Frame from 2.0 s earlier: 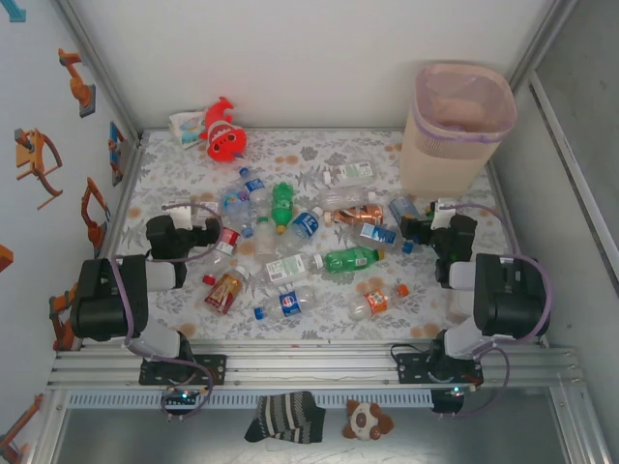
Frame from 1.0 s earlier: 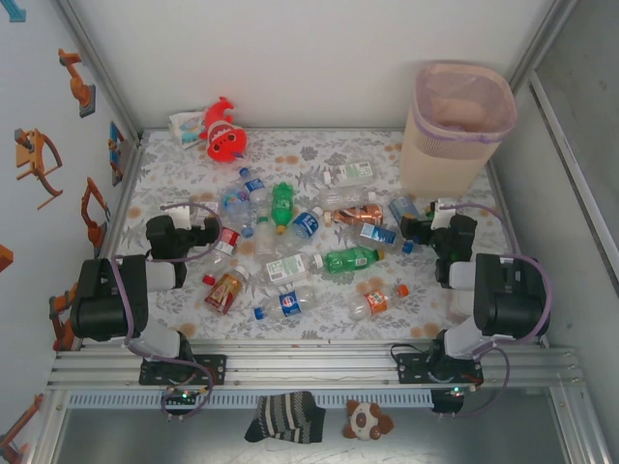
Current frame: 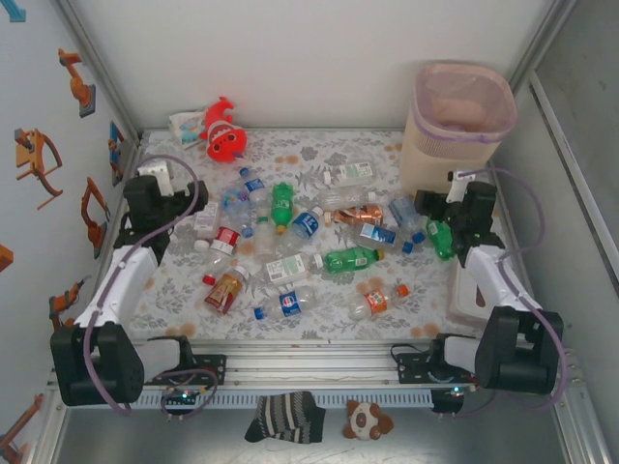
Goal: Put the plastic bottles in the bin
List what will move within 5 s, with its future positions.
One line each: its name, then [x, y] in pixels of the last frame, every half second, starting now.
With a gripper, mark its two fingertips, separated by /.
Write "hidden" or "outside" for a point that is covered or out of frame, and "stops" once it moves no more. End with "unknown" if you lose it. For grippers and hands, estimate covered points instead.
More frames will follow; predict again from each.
beige bin with pink liner: [455, 130] [455, 130] [455, 130] [454, 130] [453, 129] [452, 129] [422, 128] [393, 128] [371, 128] [359, 130] [355, 130]
clear bottle with white-green label: [349, 174] [349, 174] [349, 174] [349, 174] [349, 174] [349, 174] [333, 177] [317, 179] [303, 182] [293, 185] [289, 186]
green bottle with yellow cap: [281, 207] [281, 207] [281, 207] [281, 207] [281, 207] [281, 207] [279, 207] [277, 208] [273, 209] [267, 211] [264, 212]
small blue-label bottle: [254, 188] [254, 188] [254, 188] [254, 188] [254, 188] [254, 188] [252, 188] [251, 188] [247, 188] [242, 188] [240, 188]
bluish bottle with colourful label: [238, 210] [238, 210] [238, 210] [238, 210] [238, 210] [238, 210] [235, 209] [231, 208] [224, 208] [213, 207] [208, 207]
clear white-capped bottle: [346, 198] [346, 198] [346, 198] [346, 198] [346, 198] [346, 198] [342, 199] [338, 199] [333, 200] [328, 202] [326, 203]
robot's left gripper: [165, 190]/[199, 186] [168, 197]/[203, 197] [165, 202]/[200, 202] [162, 202]/[196, 201] [159, 202]/[193, 199] stops
robot's right gripper: [421, 192]/[449, 195] [429, 186]/[451, 192] [456, 141]/[477, 148] [494, 120]/[506, 129] [487, 120]/[501, 134] [489, 125]/[496, 135] [471, 121]/[476, 127] [444, 118]/[449, 123] [411, 109]/[416, 115] [400, 112]/[414, 123] [410, 128]/[429, 135]

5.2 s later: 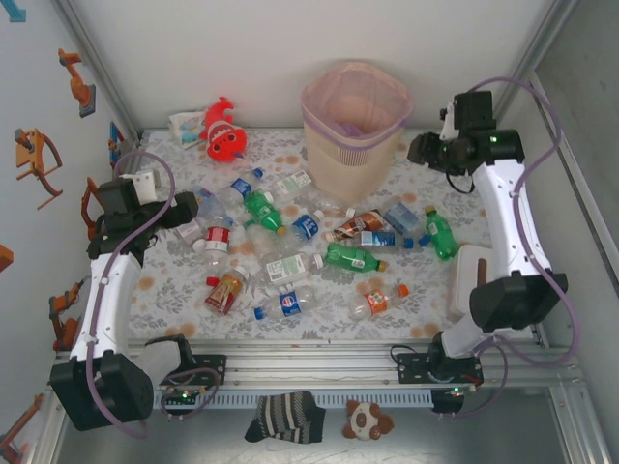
orange-label clear bottle: [377, 302] [377, 302] [376, 302] [375, 300] [381, 280] [396, 231] [394, 161] [369, 100] [358, 114] [351, 125] [349, 130]
robot's right gripper: [414, 154]/[434, 161] [403, 243]/[420, 259] [385, 286]/[397, 314] [377, 284]/[386, 308] [384, 274]/[392, 294] [405, 209]/[423, 222] [389, 130]/[414, 129] [351, 79]/[373, 70] [340, 105]/[357, 96] [335, 131]/[350, 122] [332, 133]/[350, 122]

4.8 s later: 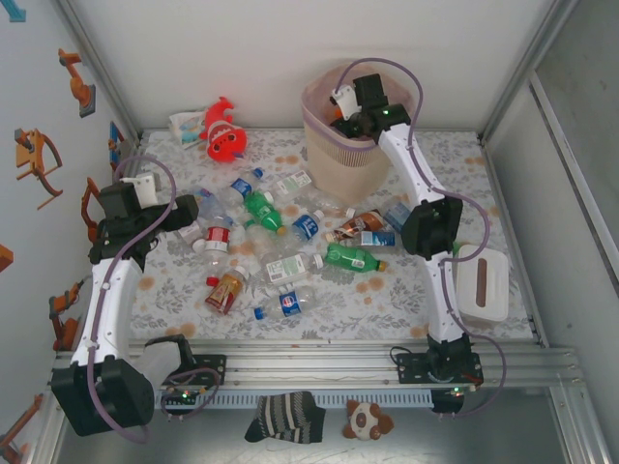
red and gold tea bottle: [226, 290] [226, 290] [226, 290] [226, 290] [226, 290] [236, 292] [234, 293] [231, 275] [248, 247] [271, 220] [290, 197]
robot's left gripper: [157, 208]/[190, 203] [162, 206]/[196, 203] [173, 214]/[207, 211] [200, 260]/[231, 256] [208, 285]/[240, 281] [223, 294]/[251, 292] [224, 300]/[245, 298] [221, 286]/[241, 284] [238, 241]/[257, 244] [278, 212]/[293, 224] [297, 199]/[310, 212]
robot's right gripper: [333, 132]/[349, 124] [333, 122]/[353, 111] [349, 87]/[373, 75] [349, 123]/[370, 114] [350, 138]/[370, 130] [348, 145]/[367, 138] [348, 147]/[366, 139] [351, 149]/[369, 143] [336, 164]/[352, 158] [307, 192]/[324, 184] [291, 200]/[312, 194]

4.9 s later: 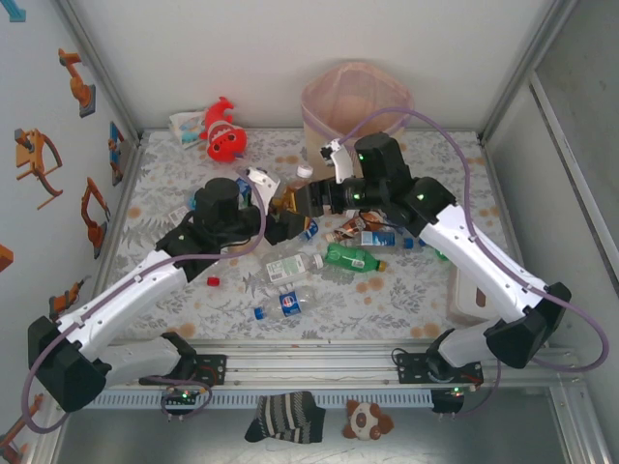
red and gold tea bottle: [289, 197] [293, 195] [295, 195] [332, 150] [366, 105] [373, 97] [364, 97] [359, 95] [356, 115] hidden hidden
robot's left gripper: [296, 201]/[308, 214] [300, 200]/[312, 213] [299, 197]/[314, 213] [290, 194]/[307, 209] [262, 194]/[283, 203] [255, 202]/[276, 209] [251, 206]/[272, 213] [240, 211]/[262, 218] [236, 214]/[259, 220] [232, 217]/[255, 222] [217, 230]/[241, 231]
robot's right gripper: [292, 200]/[313, 193] [292, 198]/[310, 195] [296, 196]/[312, 193] [324, 165]/[342, 162] [354, 103]/[374, 100] [362, 96]/[381, 92] [353, 97]/[371, 93] [347, 92]/[365, 90] [345, 92]/[367, 89] [346, 90]/[367, 86] [357, 69]/[380, 64]

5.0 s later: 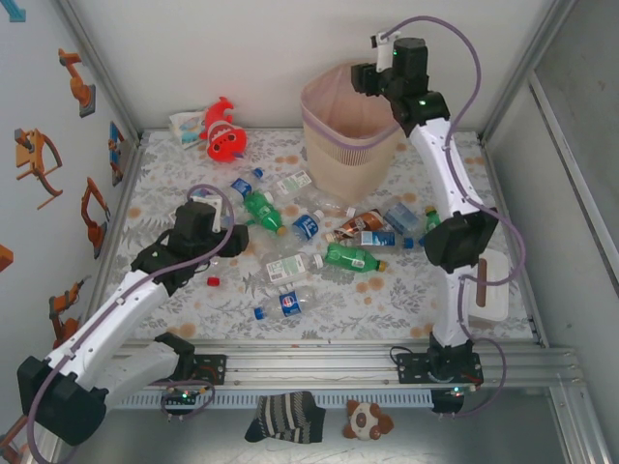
red-capped clear bottle: [217, 249] [217, 249] [217, 249] [220, 250] [225, 247] [233, 229] [244, 221] [256, 221] [269, 221] [291, 196] [314, 165]
robot's left gripper: [217, 229]/[241, 231] [207, 250]/[231, 249] [203, 248]/[227, 248] [210, 254]/[233, 253] [214, 254]/[234, 253] [220, 232]/[239, 232] [243, 216]/[257, 223] [264, 220]/[275, 231] [273, 220]/[283, 232] [274, 220]/[284, 233] [267, 213]/[280, 231]
robot's right gripper: [357, 69]/[380, 64] [365, 100]/[387, 96] [371, 141]/[392, 138] [373, 170]/[393, 168] [372, 178]/[391, 178] [356, 184]/[374, 183] [329, 193]/[344, 191] [287, 202]/[304, 196] [267, 211]/[284, 206] [266, 213]/[280, 210] [273, 202]/[286, 198]

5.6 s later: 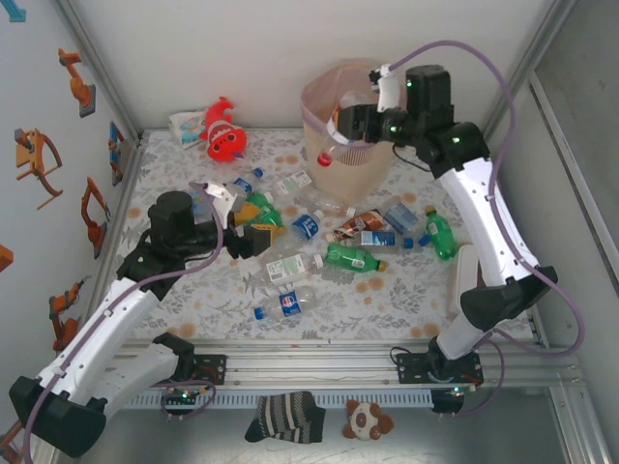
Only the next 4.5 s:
red-capped clear bottle: [342, 127] [365, 79] [355, 93] [339, 111] [339, 116] hidden hidden hidden hidden hidden
robot's left gripper: [259, 210]/[275, 230] [252, 212]/[270, 230] [247, 215]/[266, 233] [242, 220]/[262, 235] [238, 223]/[259, 236] [239, 221]/[260, 235] [235, 220]/[257, 232] [232, 218]/[255, 229] [214, 218]/[240, 220] [199, 226]/[227, 220]
robot's right gripper: [335, 120]/[351, 118] [355, 73]/[374, 71] [345, 88]/[363, 85] [328, 110]/[342, 107] [326, 120]/[340, 118] [324, 122]/[343, 117] [326, 117]/[345, 112] [337, 89]/[358, 83] [355, 111]/[376, 106] [373, 163]/[395, 159]

